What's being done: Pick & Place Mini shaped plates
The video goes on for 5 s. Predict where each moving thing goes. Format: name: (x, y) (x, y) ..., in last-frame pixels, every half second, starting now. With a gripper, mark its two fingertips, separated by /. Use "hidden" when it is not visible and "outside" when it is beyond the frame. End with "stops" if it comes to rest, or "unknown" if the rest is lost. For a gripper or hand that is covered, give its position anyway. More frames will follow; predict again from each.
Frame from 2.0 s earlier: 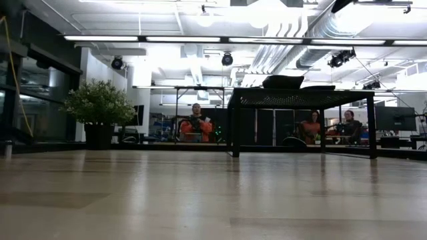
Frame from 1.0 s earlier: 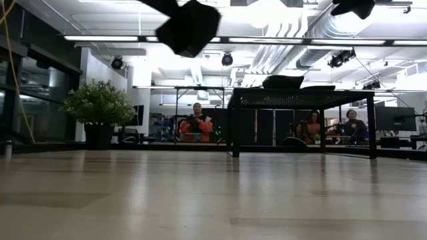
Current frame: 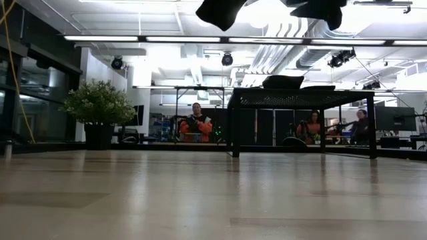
black mini shaped plate: (221, 6) (226, 6) (230, 6) (235, 7) (237, 9) (238, 11) (240, 12) (240, 12) (238, 9) (236, 9) (234, 11)
robot's left gripper: outside outside (216, 0)/(216, 0) (219, 0)/(219, 0) (223, 8)/(223, 8) (223, 3)/(223, 3) (226, 5)/(226, 5) (227, 5)/(227, 5) (227, 4)/(232, 4) (226, 4)/(233, 4) (224, 5)/(230, 6)
robot's right gripper: (286, 5)/(289, 15) (256, 1)/(262, 10) (236, 7)/(243, 16) (238, 13)/(246, 21) (245, 15)/(251, 21) (246, 15)/(253, 21) (250, 18)/(254, 21) (249, 18)/(250, 18) (246, 17)/(246, 17) stops

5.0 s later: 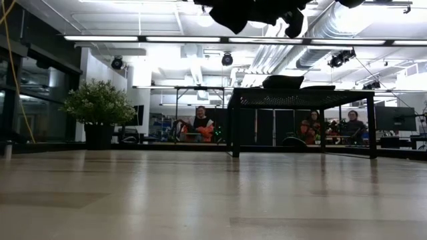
black mini shaped plate: (234, 11) (248, 8) (263, 5) (277, 2) (290, 3) (280, 30) (276, 48) (277, 64) (278, 70) (281, 75) (284, 79)
robot's left gripper: (224, 5)/(230, 6) (220, 4)/(225, 5) outside outside (155, 5)/(157, 2) (139, 3)/outside (134, 6)/(135, 0) stops
robot's right gripper: (244, 17)/(244, 17) (247, 20)/(247, 20) (262, 15)/(262, 15) (285, 7)/(285, 7) (296, 2)/(296, 2) (291, 38)/(291, 38) (284, 58)/(284, 58) (286, 64)/(286, 64) (290, 76)/(290, 76) (290, 74)/(292, 75) (296, 62)/(300, 65)

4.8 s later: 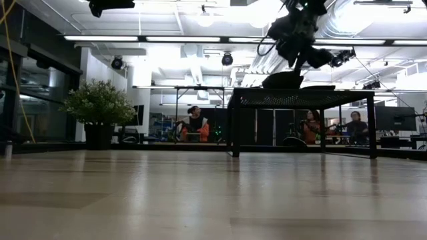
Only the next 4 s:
robot's left gripper: (134, 4)/outside (134, 1)/outside (111, 5)/outside (104, 32)/(103, 25) (105, 47)/(104, 38) (115, 54)/(114, 44) (115, 73)/(115, 63) stops
robot's right gripper: (291, 69)/(295, 72) (306, 43)/(309, 45) outside (292, 15)/(292, 15) (316, 25)/(316, 25) (320, 29)/(320, 29) (320, 45)/(320, 45) (322, 61)/(322, 61) (323, 61)/(323, 62)

